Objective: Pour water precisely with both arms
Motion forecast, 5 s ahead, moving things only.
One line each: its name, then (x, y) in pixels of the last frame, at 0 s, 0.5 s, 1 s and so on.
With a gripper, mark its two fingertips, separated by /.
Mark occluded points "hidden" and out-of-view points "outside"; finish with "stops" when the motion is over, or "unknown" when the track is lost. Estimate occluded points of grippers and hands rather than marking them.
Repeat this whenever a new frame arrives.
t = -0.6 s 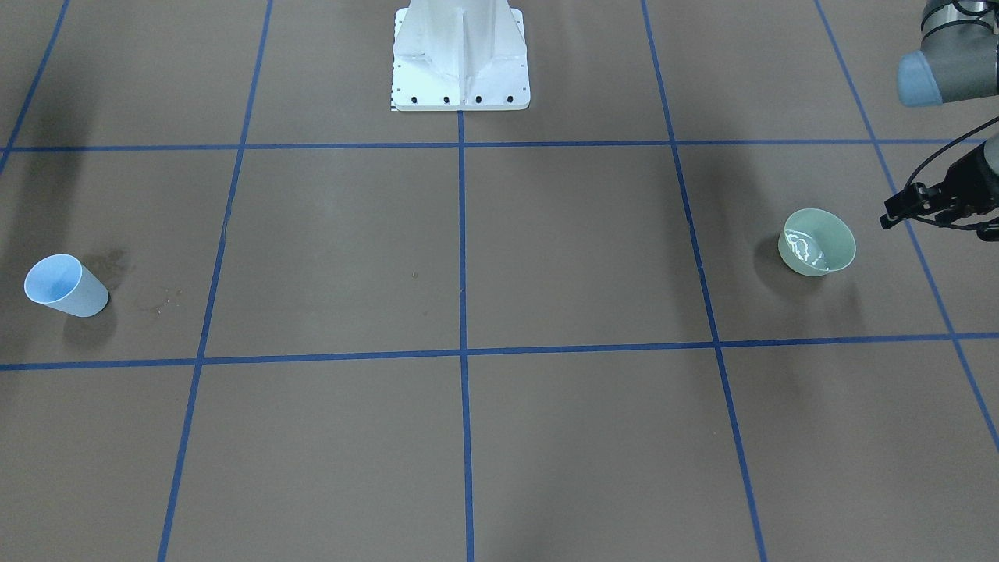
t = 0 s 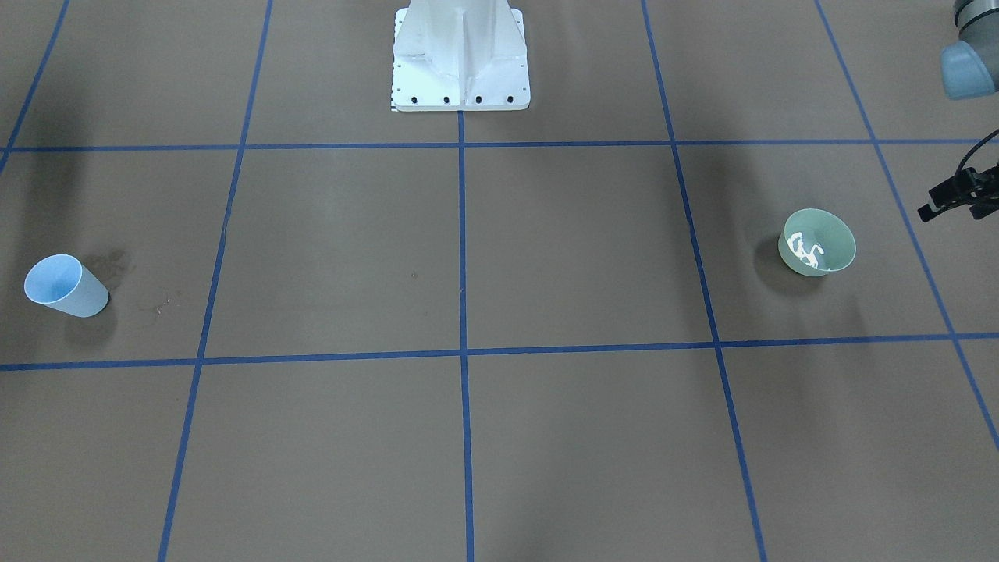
robot's left gripper: (983, 217)/(934, 215) outside/(981, 214) outside outside outside outside outside outside outside outside outside/(991, 181)

